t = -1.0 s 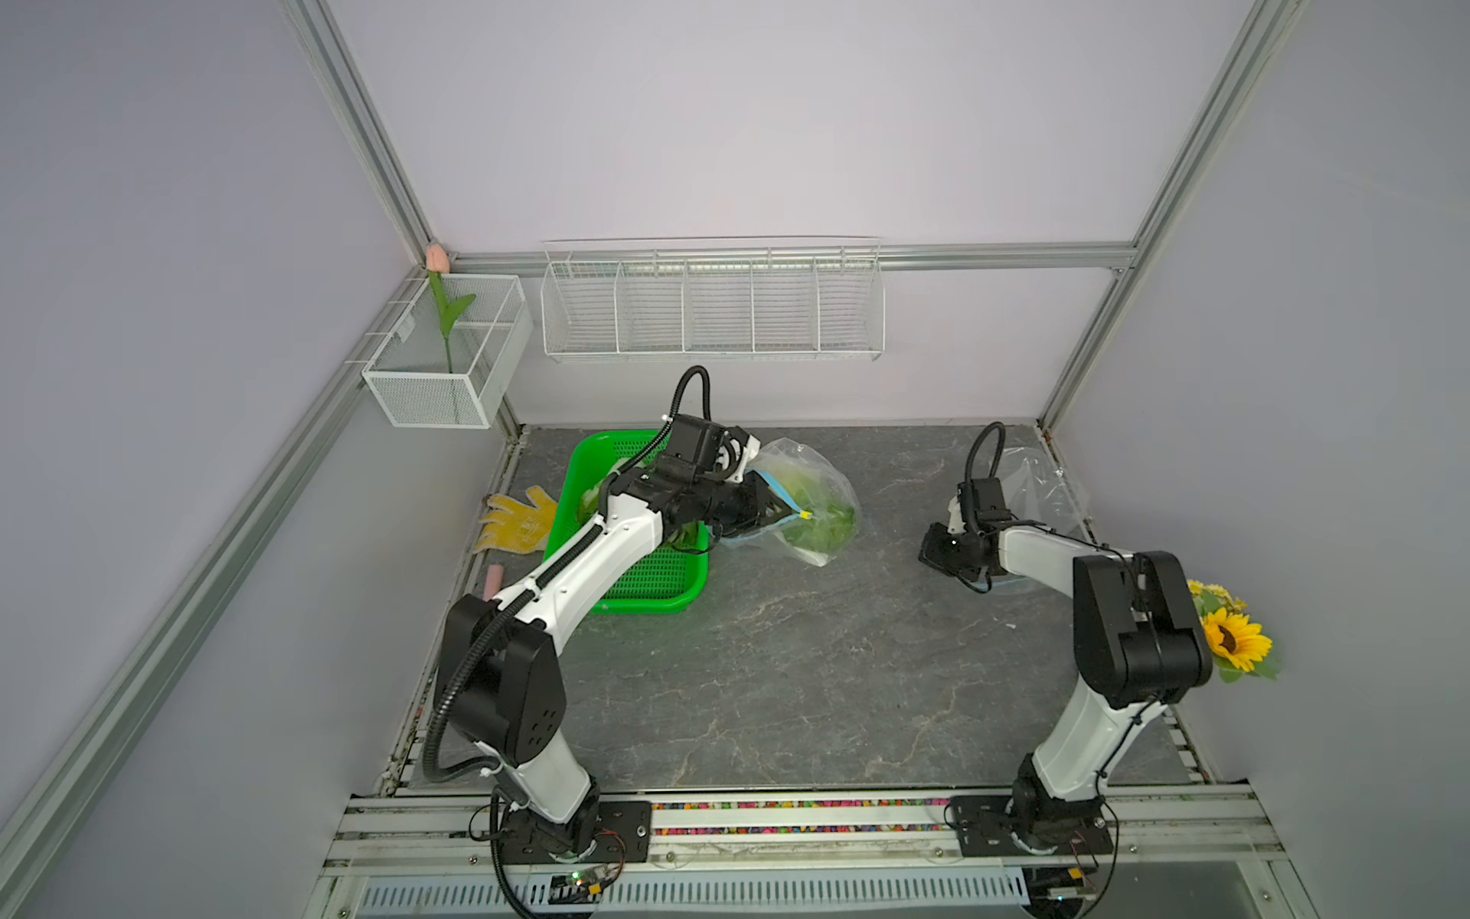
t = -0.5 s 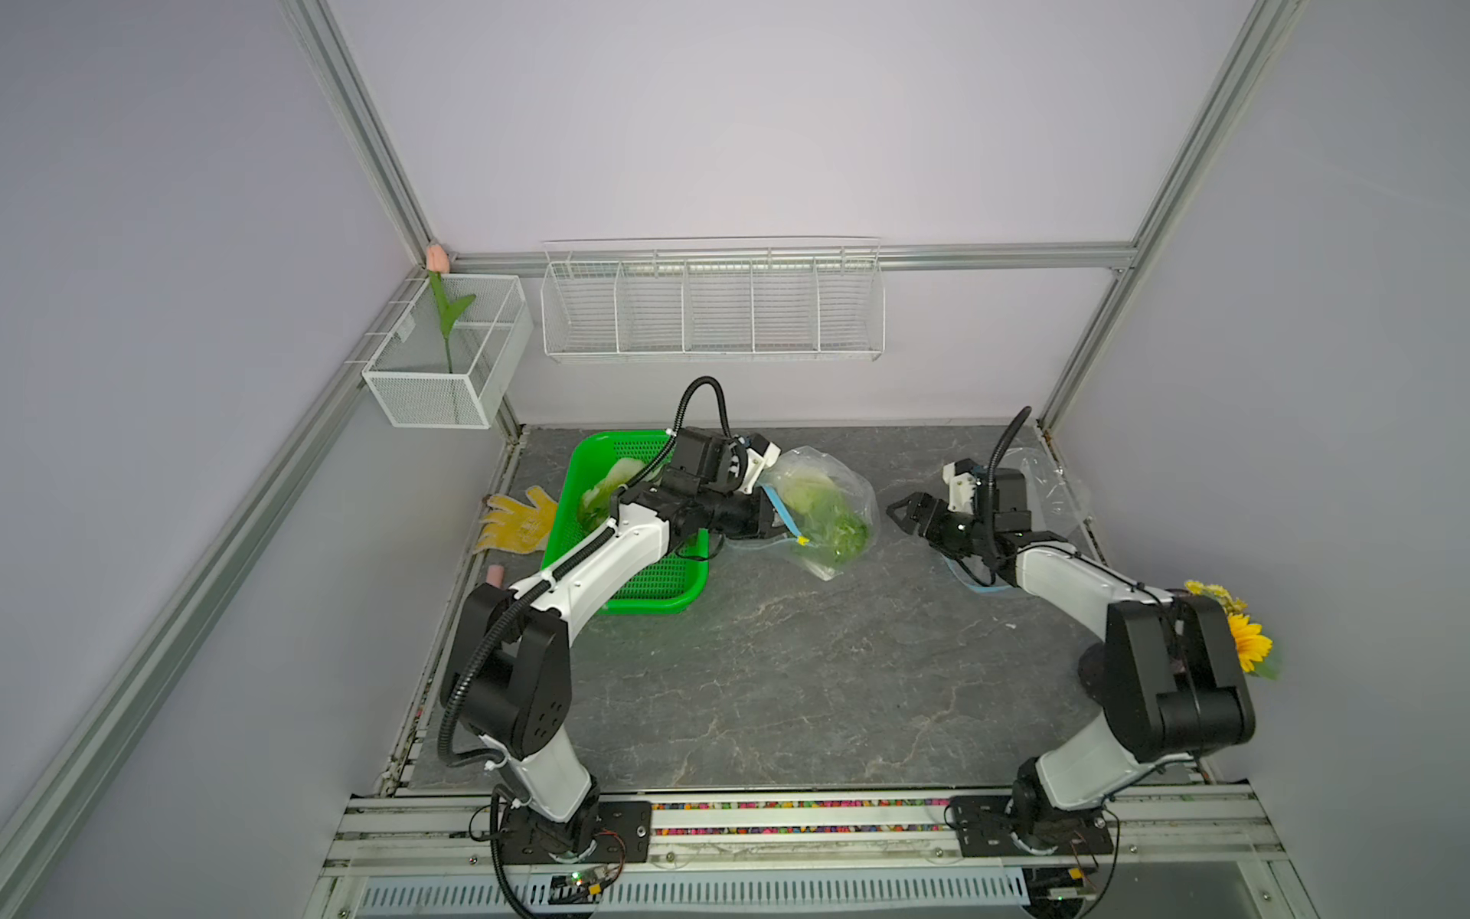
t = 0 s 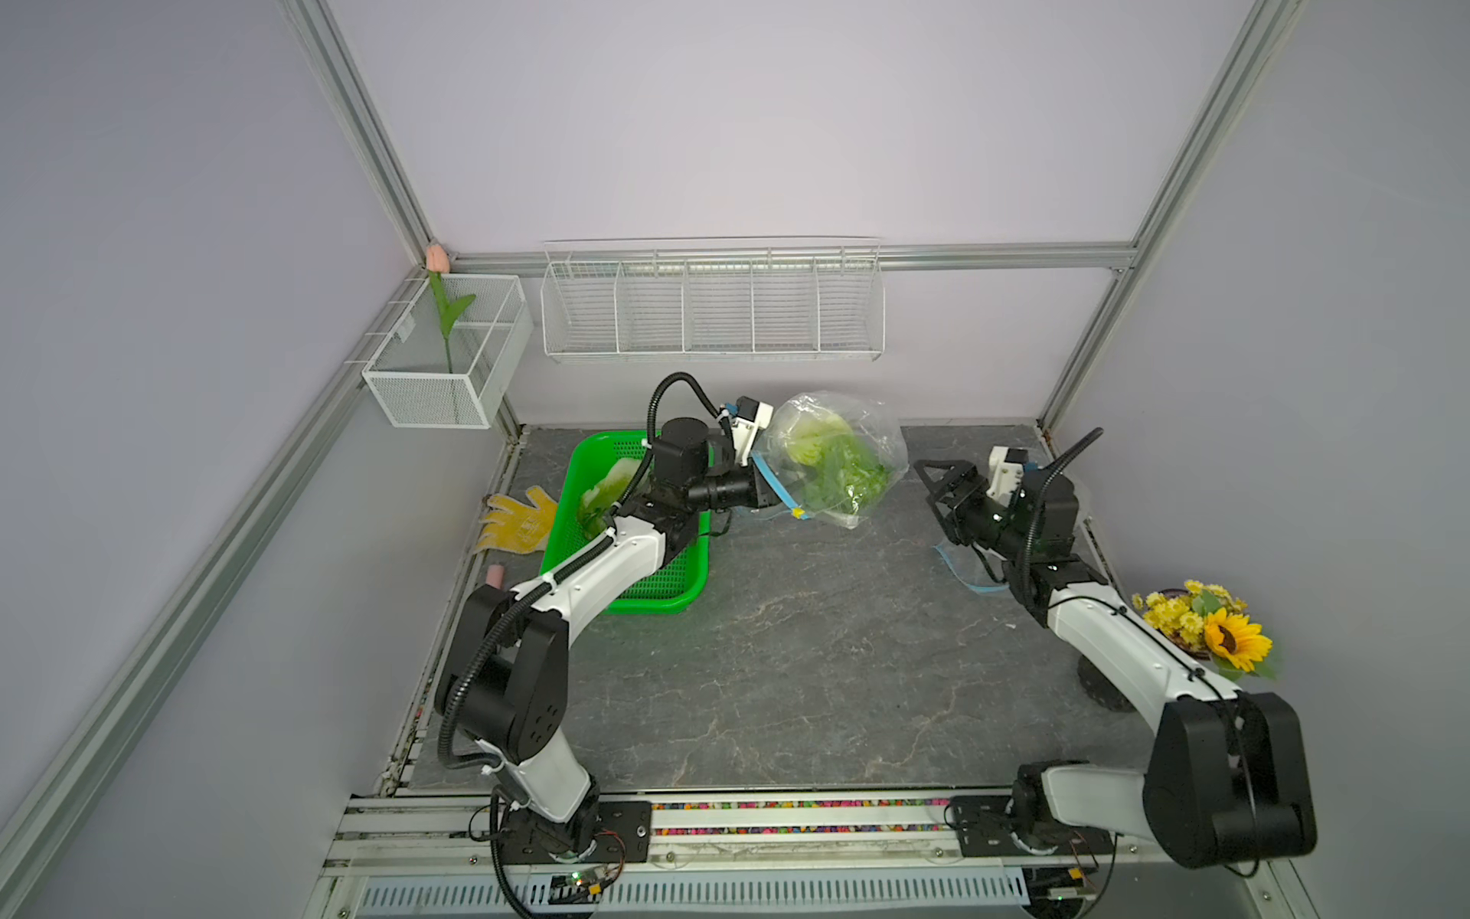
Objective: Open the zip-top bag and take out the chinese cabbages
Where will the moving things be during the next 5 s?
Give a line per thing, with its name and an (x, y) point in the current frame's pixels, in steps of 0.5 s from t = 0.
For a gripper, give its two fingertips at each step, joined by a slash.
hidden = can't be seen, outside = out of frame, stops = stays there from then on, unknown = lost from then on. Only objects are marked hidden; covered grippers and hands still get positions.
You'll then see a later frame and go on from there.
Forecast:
clear zip-top bag with blue zipper: (829, 459) (843, 453) (852, 459) (871, 474) (886, 492) (893, 517) (866, 554) stops
green chinese cabbage: (836, 464) (857, 457) (857, 466) (841, 489) (811, 498) (744, 471) (650, 515) (647, 538) (643, 558) stops
left gripper: (790, 480)/(790, 494) (802, 476)/(802, 489) (818, 485)/(818, 499) (808, 495)/(807, 509) (788, 498)/(785, 513) (737, 480)/(730, 496) (680, 510)/(668, 528) (673, 533)/(659, 550) (672, 533)/(656, 550) (647, 516)/(642, 538) (617, 532)/(619, 555)
right gripper: (930, 501)/(914, 464) (921, 476)/(900, 402) (919, 450)/(912, 437) (929, 466)/(929, 454) (940, 479)/(944, 468) (949, 485)/(953, 473) (928, 503)/(933, 476) (934, 508)/(938, 477) (944, 510)/(948, 477) (953, 536)/(959, 505) (955, 556)/(962, 527)

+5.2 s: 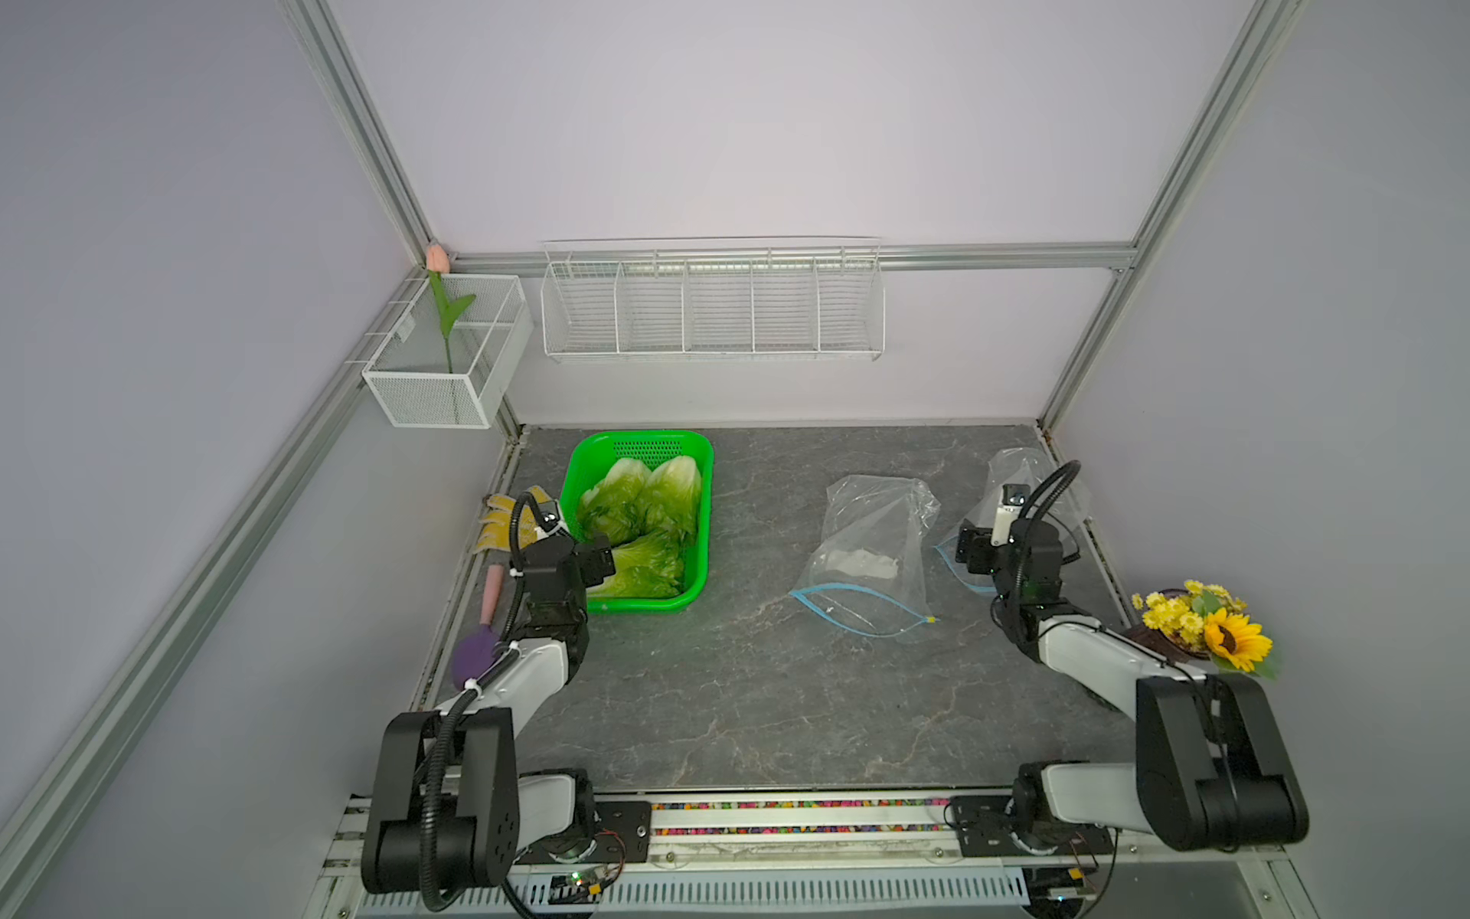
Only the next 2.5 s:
right gripper: (955, 558)/(962, 528) (960, 584)/(962, 556) stops

